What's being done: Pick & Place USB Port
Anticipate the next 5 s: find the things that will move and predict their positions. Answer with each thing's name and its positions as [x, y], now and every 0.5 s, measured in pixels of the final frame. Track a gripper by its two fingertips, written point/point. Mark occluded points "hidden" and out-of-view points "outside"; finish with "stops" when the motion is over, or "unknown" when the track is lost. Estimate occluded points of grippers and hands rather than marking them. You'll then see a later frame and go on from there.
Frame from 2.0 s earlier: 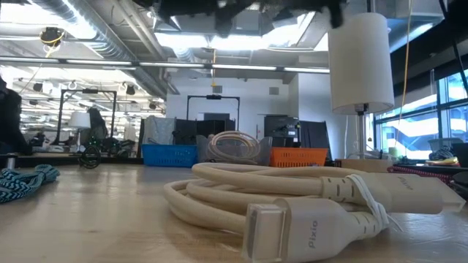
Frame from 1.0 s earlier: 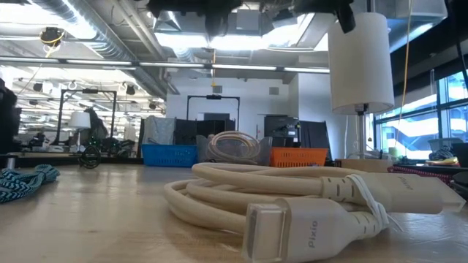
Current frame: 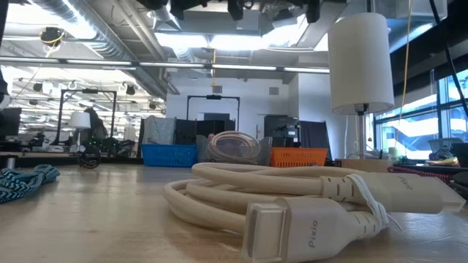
black coiled cable: hidden hidden hidden hidden hidden [276, 86] [286, 109] [292, 127] [297, 144] hidden hidden
robot's left gripper: outside outside outside outside [251, 20]/[245, 4] [228, 33]/[227, 20] [225, 36]/[225, 24] stops
robot's right gripper: outside outside outside outside [309, 35]/[310, 36] [282, 78]/[283, 78] [288, 114]/[289, 114] [291, 132]/[292, 132] [295, 144]/[296, 144] [299, 158]/[299, 158] [291, 155]/[296, 154]

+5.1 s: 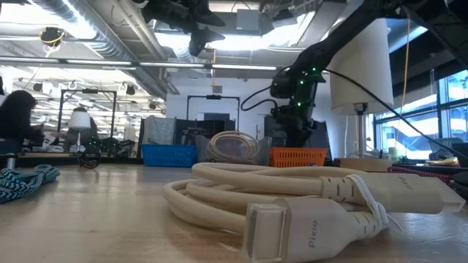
robot's left gripper: [224, 38]/[225, 26] [225, 38]/[225, 26] [224, 38]/[224, 26] [224, 38]/[224, 26] [224, 38]/[224, 26] [224, 39]/[224, 26] [221, 42]/[221, 30] [241, 19]/[239, 6] outside outside outside
robot's right gripper: [290, 153]/[296, 152] [284, 141]/[291, 142] [296, 115]/[301, 118] [332, 133]/[316, 132] [311, 154]/[296, 149] [311, 175]/[304, 172] [289, 97]/[288, 97] outside outside outside outside

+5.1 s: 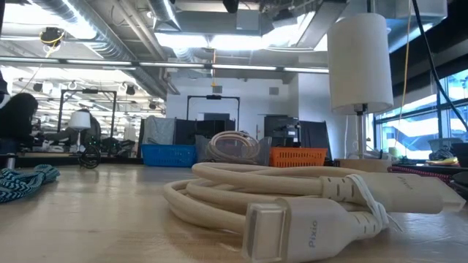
short black cable: hidden [249, 4] [214, 26] [193, 66] [172, 105] hidden hidden hidden hidden hidden hidden
robot's left gripper: outside outside [226, 23]/[226, 22] [180, 73]/[180, 73] [162, 111]/[162, 111] [162, 125]/[161, 125] [161, 135]/[160, 136] [160, 151]/[160, 151] [161, 149]/[158, 152] [167, 94]/[169, 92] [133, 40]/[131, 27]
robot's right gripper: outside outside [341, 14]/[354, 19] [340, 13]/[353, 19] [336, 12]/[350, 18] stops

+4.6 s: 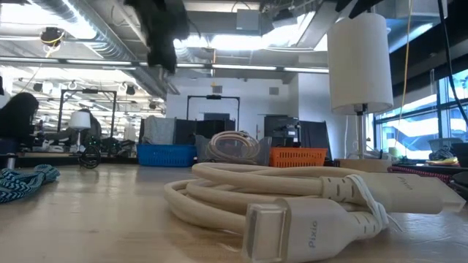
beige coiled cable: hidden hidden hidden hidden hidden hidden [73, 18] [181, 32] [231, 66] [233, 100] [234, 126]
robot's left gripper: [173, 74]/[175, 67] [115, 39]/[113, 23] [32, 75]/[29, 58] outside outside outside [6, 67]/[4, 64] [187, 75]/[188, 74] [227, 66]/[228, 66] [229, 99]/[229, 99] [225, 130]/[225, 130]
robot's right gripper: [336, 12]/[349, 19] [336, 12]/[349, 18] [336, 12]/[347, 19] [337, 12]/[347, 19] [337, 12]/[347, 19] [336, 11]/[347, 19] [336, 11]/[347, 19] [335, 10]/[345, 18] [323, 4]/[334, 13] [327, 24]/[339, 27] [332, 29]/[343, 30]

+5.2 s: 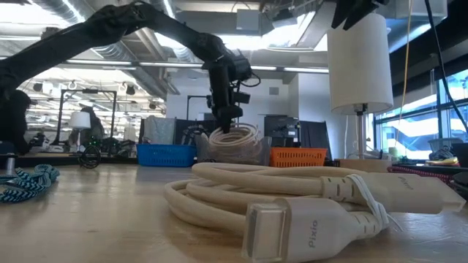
short black cable: hidden hidden hidden hidden hidden hidden hidden hidden [226, 74] [274, 9] hidden
robot's left gripper: [226, 133]/[226, 134] [228, 136]/[230, 138] [223, 111]/[225, 114] [214, 78]/[217, 76] [202, 90]/[208, 82] [195, 143]/[205, 139] [194, 163]/[203, 160] [195, 171]/[200, 170] [205, 109]/[206, 108] outside outside
robot's right gripper: [332, 29]/[343, 31] [332, 29]/[344, 30] [332, 29]/[344, 30] [333, 29]/[345, 31] [337, 31]/[350, 33] [338, 32]/[350, 33] [338, 32]/[350, 33] [335, 32]/[348, 33] [334, 31]/[347, 33] outside/[302, 5] outside

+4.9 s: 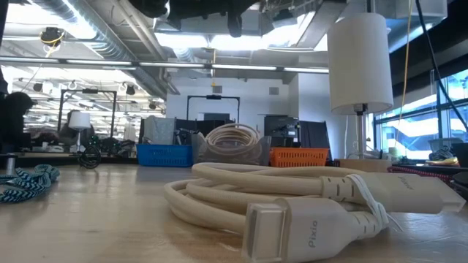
short black cable: hidden hidden hidden [306, 82] [295, 127] [290, 144] hidden hidden hidden hidden hidden
robot's left gripper: outside outside [259, 41]/[259, 29] [243, 74]/[247, 64] [242, 74]/[246, 65] [242, 75]/[246, 66] [239, 78]/[243, 70] [238, 79]/[242, 71] [234, 83]/[237, 75] [228, 87]/[231, 80] [231, 85]/[234, 77]
robot's right gripper: outside outside [295, 30]/[295, 30] [289, 90]/[289, 90] [292, 127]/[292, 127] [289, 147]/[289, 147] [287, 153]/[288, 152] [290, 153]/[292, 150] [285, 110]/[289, 113] [347, 75]/[349, 91] [376, 109]/[390, 118]

